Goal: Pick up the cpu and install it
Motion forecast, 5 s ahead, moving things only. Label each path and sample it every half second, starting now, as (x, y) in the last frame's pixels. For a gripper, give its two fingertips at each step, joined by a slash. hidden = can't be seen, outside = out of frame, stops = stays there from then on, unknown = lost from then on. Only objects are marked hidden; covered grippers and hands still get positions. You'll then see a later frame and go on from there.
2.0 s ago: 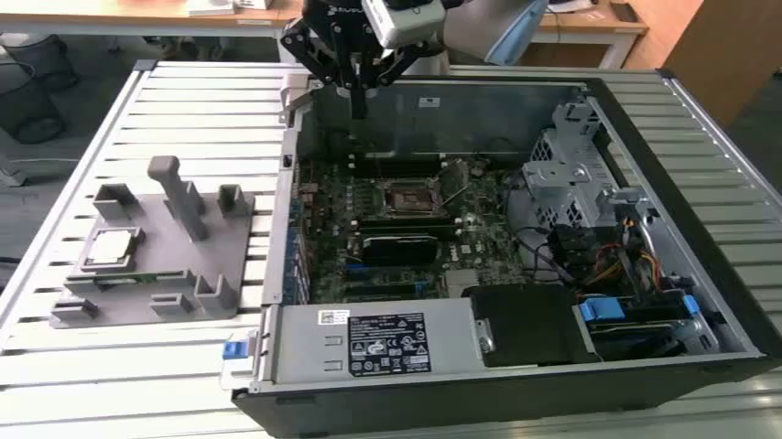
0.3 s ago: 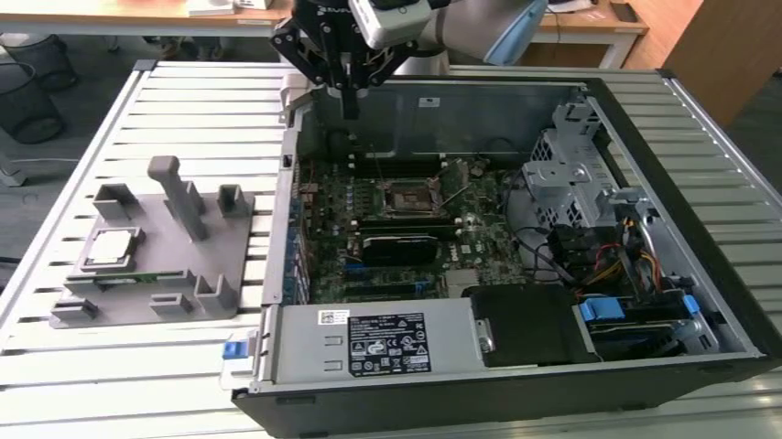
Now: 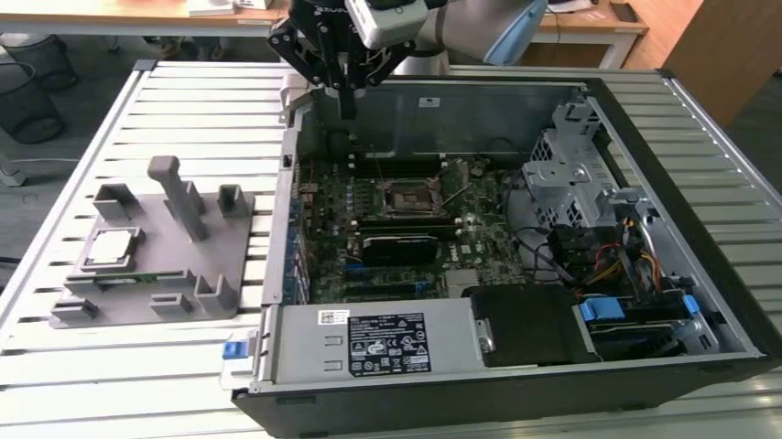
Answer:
gripper: (349, 124)/(349, 124) (346, 124)/(345, 124) (343, 124)/(343, 124) (341, 124)/(340, 124) (338, 124)/(337, 124) (333, 125)/(332, 125) (327, 125)/(327, 125) (321, 125)/(320, 125) (314, 125)/(314, 125) (307, 125)/(307, 125) (300, 125)/(299, 125)

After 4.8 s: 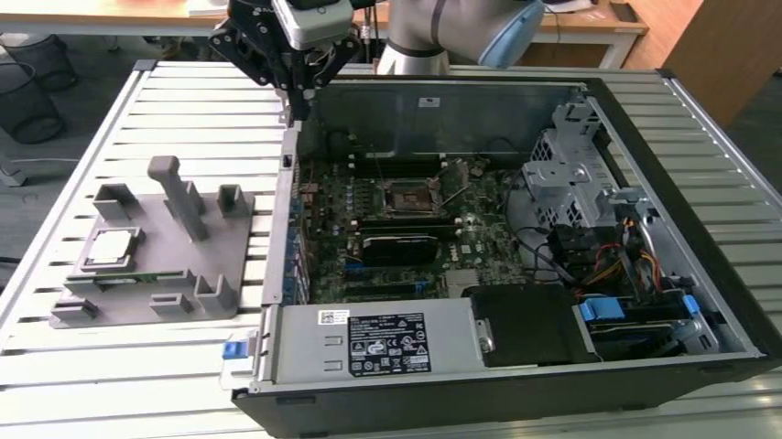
gripper: (303, 125)/(302, 125) (295, 126)/(295, 126) (288, 126)/(287, 126) (280, 126)/(280, 126) (273, 126)/(272, 126) (266, 126)/(265, 126) (259, 126)/(259, 126) (253, 127)/(252, 127) (247, 127)/(246, 127) (241, 127)/(240, 127) (235, 128)/(235, 128)

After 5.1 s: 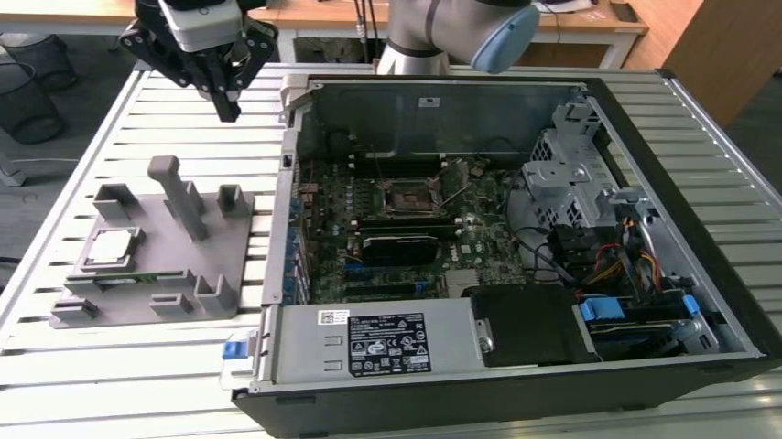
gripper: (234, 128)/(233, 128) (229, 128)/(228, 128) (224, 128)/(223, 128) (220, 129)/(219, 129) (216, 129)/(216, 129) (211, 129)/(210, 129) (206, 130)/(205, 130) (199, 130)/(198, 130) (192, 131)/(192, 131) (185, 131)/(185, 131) (180, 132)/(179, 132)

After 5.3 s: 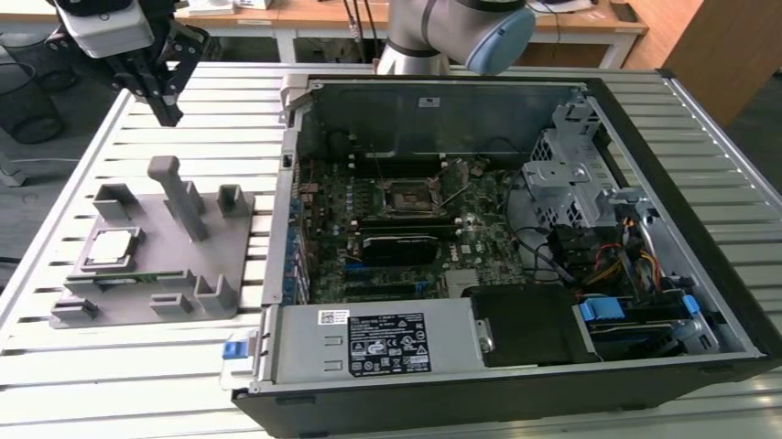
gripper: (176, 132)/(175, 132) (171, 133)/(170, 133) (164, 134)/(164, 134) (158, 135)/(158, 135) (153, 136)/(153, 136) (149, 136)/(149, 136) (144, 137)/(143, 137) (137, 138)/(137, 138) (132, 138)/(132, 138) (128, 139)/(127, 139) (123, 140)/(122, 140)

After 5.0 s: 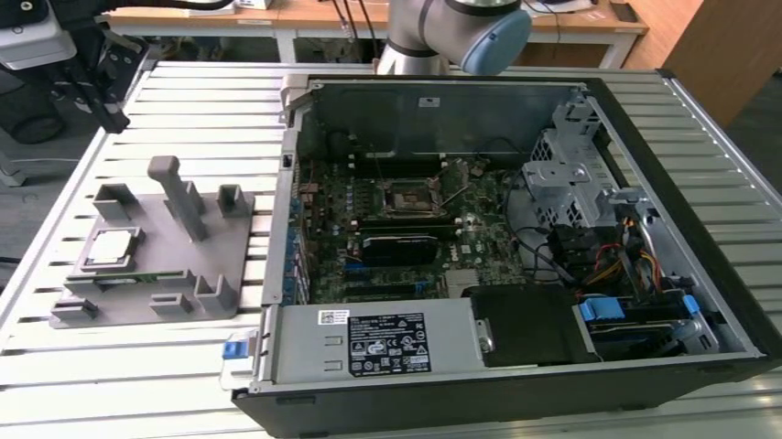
gripper: (123, 140)/(122, 140) (117, 141)/(116, 141) (109, 141)/(108, 141) (101, 142)/(101, 142) (96, 145)/(95, 145) (89, 148)/(89, 148) (83, 151)/(82, 151) (75, 153)/(74, 153) (65, 154)/(65, 153) (57, 154)/(56, 154) (52, 155)/(51, 155)

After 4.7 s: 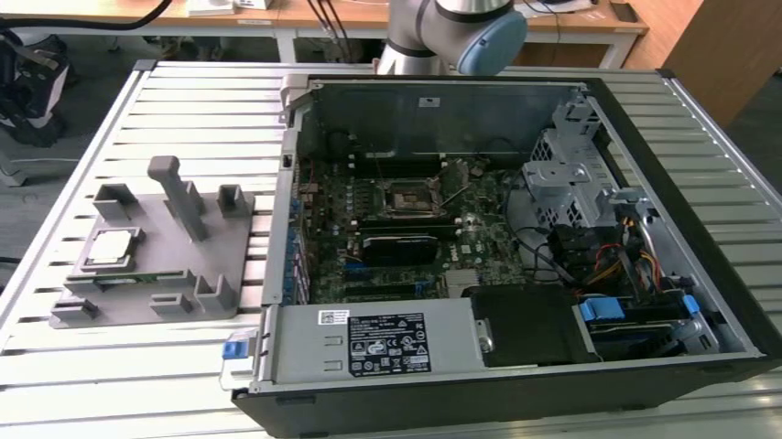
gripper: (54, 154)/(53, 154) (50, 155)/(49, 155) (47, 156)/(46, 156) (46, 158)/(45, 158) (45, 159)/(45, 159) (45, 160)/(44, 160) (44, 162)/(44, 162) (46, 167)/(45, 167) (47, 170)/(47, 170) (50, 174)/(49, 174) (57, 178)/(44, 178)

